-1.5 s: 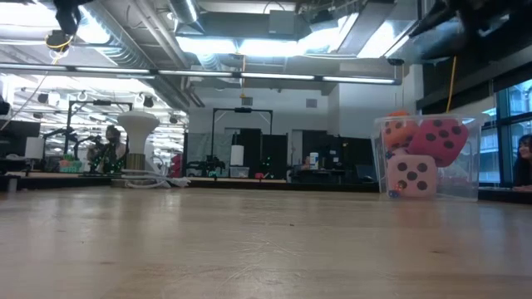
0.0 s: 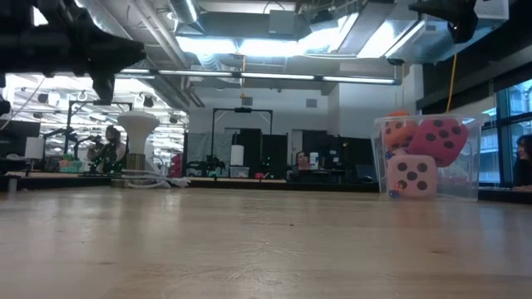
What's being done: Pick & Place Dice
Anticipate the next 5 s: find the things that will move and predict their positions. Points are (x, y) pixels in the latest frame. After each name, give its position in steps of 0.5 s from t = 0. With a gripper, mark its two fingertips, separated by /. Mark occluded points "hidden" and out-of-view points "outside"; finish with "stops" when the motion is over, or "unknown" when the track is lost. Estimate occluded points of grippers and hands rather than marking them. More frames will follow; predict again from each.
robot's left gripper: (146, 55)/(144, 50) (148, 88)/(147, 85) stops
robot's right gripper: outside/(409, 7) outside outside outside outside/(414, 3) outside/(434, 19) (446, 52)/(420, 77) stops

